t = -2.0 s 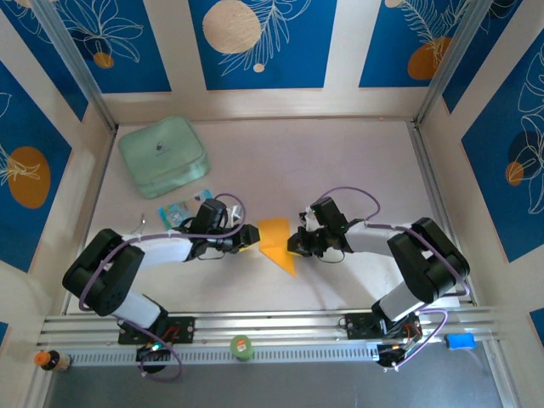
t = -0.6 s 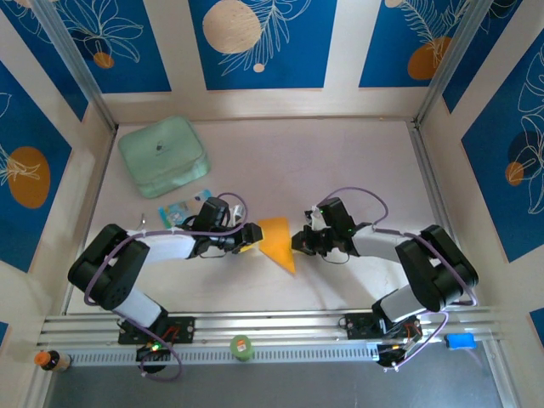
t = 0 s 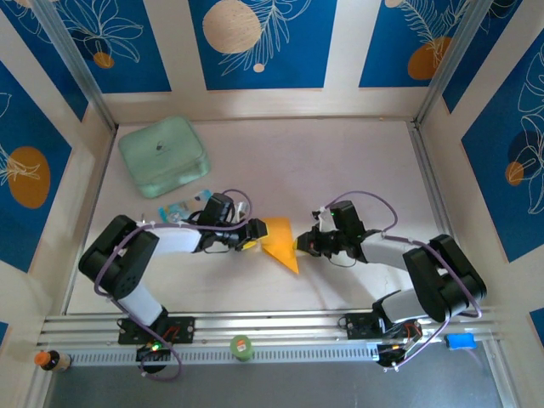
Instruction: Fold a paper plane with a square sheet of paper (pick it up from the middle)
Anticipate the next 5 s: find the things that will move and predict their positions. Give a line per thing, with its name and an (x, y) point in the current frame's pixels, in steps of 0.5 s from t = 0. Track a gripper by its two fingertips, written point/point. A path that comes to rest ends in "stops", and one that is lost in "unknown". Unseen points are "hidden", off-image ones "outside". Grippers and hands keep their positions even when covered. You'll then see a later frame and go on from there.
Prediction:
orange folded paper: (279, 241) (279, 241) (274, 239) (267, 237) (260, 234) (260, 234) (259, 235) (258, 237) (254, 240) stops
robot's left gripper: (256, 241)/(268, 234) (261, 240)/(270, 233) (268, 234)/(269, 233) (253, 223)/(253, 223) (252, 228)/(253, 227) (252, 228)/(253, 227) (252, 228)/(253, 227) (252, 228)/(253, 227) (244, 233)/(254, 225) (235, 232)/(246, 224) (233, 234)/(245, 226)
robot's right gripper: (295, 246)/(295, 246) (294, 244)/(295, 244) (295, 246)/(297, 248) (278, 252)/(291, 246) (268, 253)/(277, 241) (268, 251)/(274, 242) (271, 252)/(275, 246) (272, 250)/(274, 248) (273, 251)/(273, 251) (269, 252)/(271, 251) (268, 253)/(269, 252)

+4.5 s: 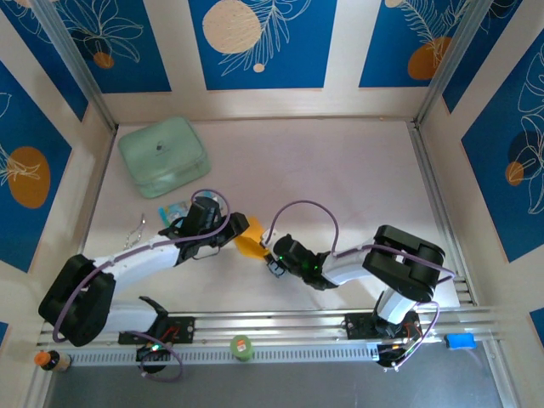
robot's left gripper: (235, 232)/(246, 224) (233, 234)/(245, 226) (236, 231)/(242, 227) (248, 234)/(249, 233) (257, 237)/(257, 236) (257, 236)/(258, 236) stops

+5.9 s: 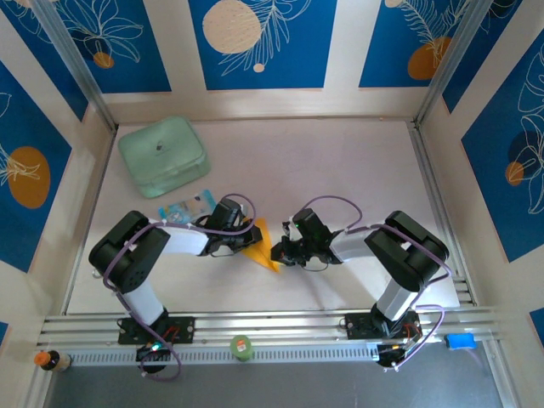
robot's right gripper: (270, 258)/(271, 258) (268, 258)/(271, 259) (272, 263)/(275, 264) (274, 264)/(276, 265) (275, 266)/(279, 267) (276, 267)/(279, 267) (277, 266)/(279, 267) (268, 255)/(269, 255) (267, 263)/(268, 263) (269, 265)/(270, 265) (275, 269)/(276, 269)

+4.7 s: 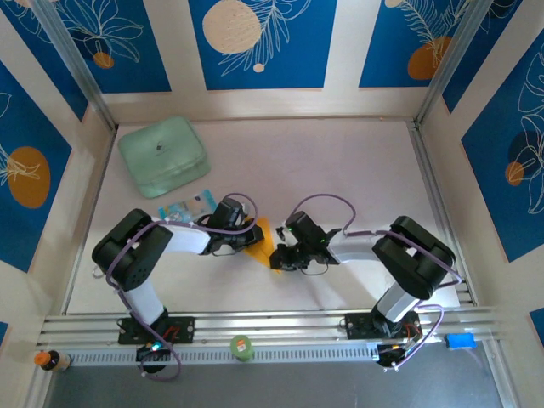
robot's left gripper: (263, 238)/(263, 238) (263, 238)/(264, 238) (264, 238)/(264, 238) (264, 238)/(264, 238) (264, 238)/(264, 238) (266, 238)/(266, 237) (266, 243)/(266, 243) (263, 234)/(263, 233) (256, 221)/(256, 221) (249, 214)/(250, 213) (263, 230)/(264, 230)
robot's right gripper: (271, 266)/(272, 266) (278, 271)/(279, 271) (285, 262)/(286, 262) (265, 250)/(266, 250) (269, 255)/(269, 255) (269, 256)/(269, 256) (270, 256)/(270, 256) (269, 255)/(270, 255) (270, 255)/(270, 255) (275, 258)/(275, 258) (276, 260)/(276, 260)

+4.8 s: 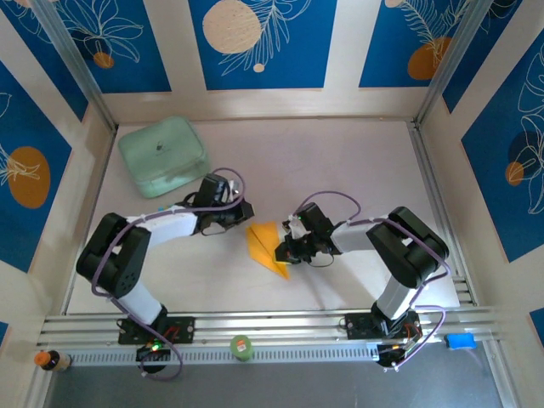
robot's left gripper: (253, 215)/(254, 214) (266, 238)/(266, 238) stops
robot's right gripper: (276, 260)/(276, 260) (276, 261)/(276, 261) (266, 250)/(266, 250) (277, 263)/(277, 263) (279, 264)/(279, 264) (271, 259)/(271, 259) (280, 269)/(281, 269) (275, 264)/(275, 264) (287, 277)/(287, 277) (295, 278)/(296, 278) (291, 273)/(299, 277)

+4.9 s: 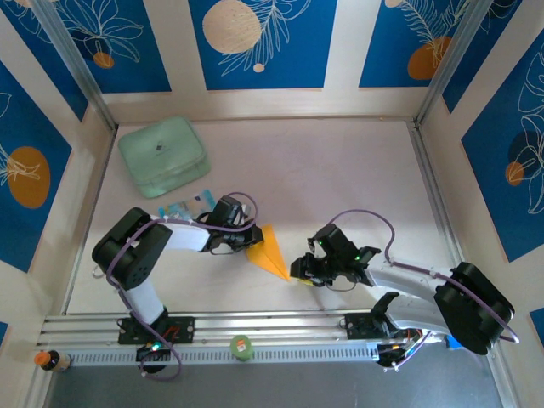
orange folded paper: (266, 251) (266, 251) (266, 251) (266, 251) (266, 251) (265, 250) (265, 250) (268, 246) (285, 229) (299, 216) (301, 217)
robot's left gripper: (262, 239)/(262, 239) (262, 239)/(262, 239) (262, 239)/(262, 239) (262, 239)/(262, 239) (262, 239)/(262, 239) (262, 239)/(262, 239) (261, 239)/(262, 239) (258, 230)/(264, 226) (248, 219)/(255, 216) (230, 217)/(240, 215) (214, 212)/(224, 212)
robot's right gripper: (292, 274)/(299, 277) (291, 275)/(299, 279) (287, 278)/(296, 282) (284, 276)/(292, 280) (281, 270)/(288, 273) (279, 266)/(285, 269) (279, 267)/(281, 268) (281, 267)/(281, 267) (296, 250)/(296, 250) (311, 244)/(311, 244) (312, 244)/(312, 244)

